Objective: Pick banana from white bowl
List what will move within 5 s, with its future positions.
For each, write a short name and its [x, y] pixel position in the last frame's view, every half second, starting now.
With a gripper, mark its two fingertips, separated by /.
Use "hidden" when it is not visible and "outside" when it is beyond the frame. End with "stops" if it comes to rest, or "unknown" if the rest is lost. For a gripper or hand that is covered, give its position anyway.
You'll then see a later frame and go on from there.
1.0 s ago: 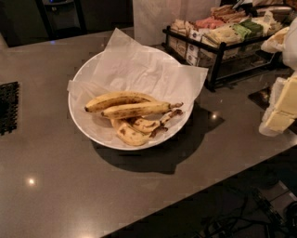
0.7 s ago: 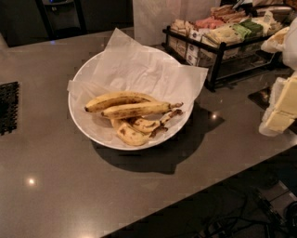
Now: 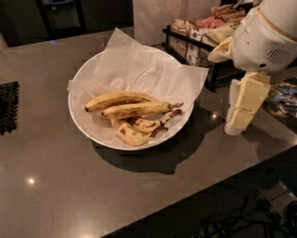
robot gripper: [210, 58]/[232, 132] [163, 72]/[197, 135] [132, 81]/[170, 136] [131, 85]/[162, 132] [136, 100]/[151, 125] [136, 106]/[143, 117] [131, 95]/[146, 125] [131, 87]/[148, 129] [130, 93]/[144, 126] [124, 94]/[137, 128] [118, 95]/[131, 130]

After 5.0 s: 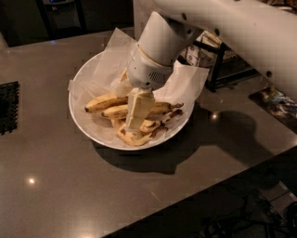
spotted yellow banana: [139, 110] [137, 110] [138, 111] [140, 111] [140, 109] [141, 111] [141, 112] [145, 113] [146, 113] [154, 110] [162, 101]
robot gripper: [118, 95]/[131, 130] [115, 96]/[125, 130] [118, 99]/[125, 127] [121, 103]/[126, 127] [124, 103]/[129, 135] [126, 105]/[132, 138] [127, 106]/[132, 140] [128, 113]/[133, 136] [129, 115]/[134, 136] [135, 109]/[139, 130] [140, 88]/[144, 111]

